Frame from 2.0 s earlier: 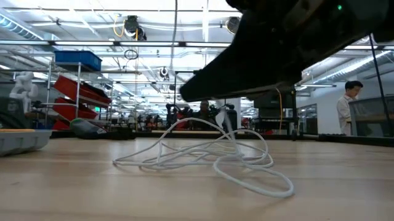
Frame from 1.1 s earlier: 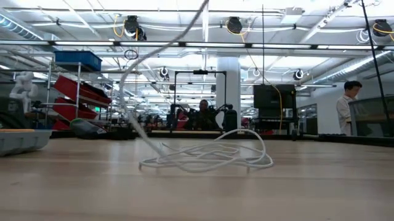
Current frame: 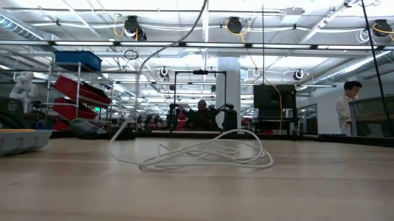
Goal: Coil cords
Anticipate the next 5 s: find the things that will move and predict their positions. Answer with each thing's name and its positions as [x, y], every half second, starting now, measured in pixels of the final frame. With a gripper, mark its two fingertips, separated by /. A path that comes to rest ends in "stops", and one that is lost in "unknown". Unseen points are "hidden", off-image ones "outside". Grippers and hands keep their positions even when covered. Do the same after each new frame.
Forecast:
white cord: [195, 144] [193, 144] [194, 144] [195, 143] [199, 142] [199, 142] [196, 141] [194, 141] [190, 143] [184, 147] [186, 144]

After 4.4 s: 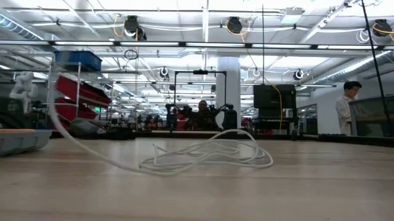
white cord: [183, 148] [185, 144] [187, 141] [188, 138] [187, 139] [188, 139] [187, 141] [187, 147] [187, 152] [201, 146] [193, 154]
black robot gripper: outside outside outside outside outside outside outside outside outside [267, 18]/[273, 29] [280, 6]/[286, 14]

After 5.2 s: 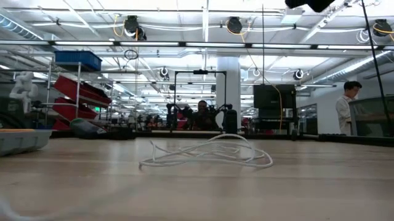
white cord: [190, 157] [180, 156] [179, 155] [179, 155] [179, 155] [180, 157] [183, 157] [184, 157] [184, 153] [182, 147] [180, 149]

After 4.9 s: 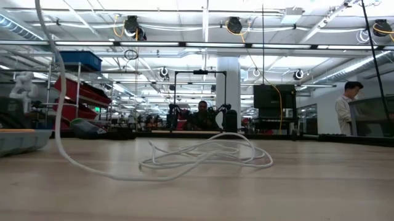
white cord: [180, 149] [181, 146] [182, 144] [186, 143] [188, 141] stops

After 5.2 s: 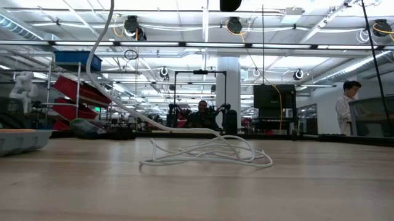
white cord: [188, 139] [188, 139] [184, 145] [181, 149] [190, 151] [227, 151] [215, 144] [229, 150] [222, 146] [215, 144] [211, 144]

